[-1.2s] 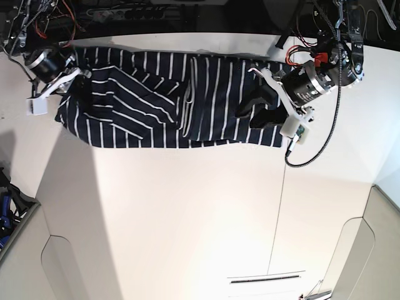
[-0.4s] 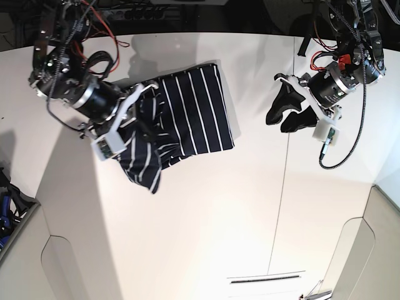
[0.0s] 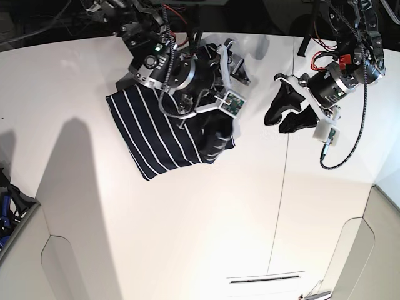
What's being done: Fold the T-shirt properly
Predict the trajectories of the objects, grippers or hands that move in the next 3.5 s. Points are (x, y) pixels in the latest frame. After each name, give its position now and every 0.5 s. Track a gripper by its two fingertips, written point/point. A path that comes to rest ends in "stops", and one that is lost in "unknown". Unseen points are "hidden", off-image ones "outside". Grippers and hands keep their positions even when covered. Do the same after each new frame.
navy T-shirt with white stripes: (177, 114) (182, 112) (183, 112) (183, 114) (186, 118) (199, 118) (205, 119) (205, 119)
robot's left gripper: (278, 129)/(262, 120) (270, 128)/(266, 125) (192, 87)/(191, 85) (192, 75)/(191, 74) (217, 105)/(216, 104) (225, 140)/(224, 138) (260, 140)/(258, 139) (299, 35)/(298, 34)
robot's right gripper: (240, 90)/(221, 116) (227, 139)/(215, 151) (154, 209)/(154, 209) (169, 178)/(169, 178) (146, 149)/(146, 149) (168, 113)/(168, 113) (143, 106)/(143, 106) (114, 10)/(114, 10)

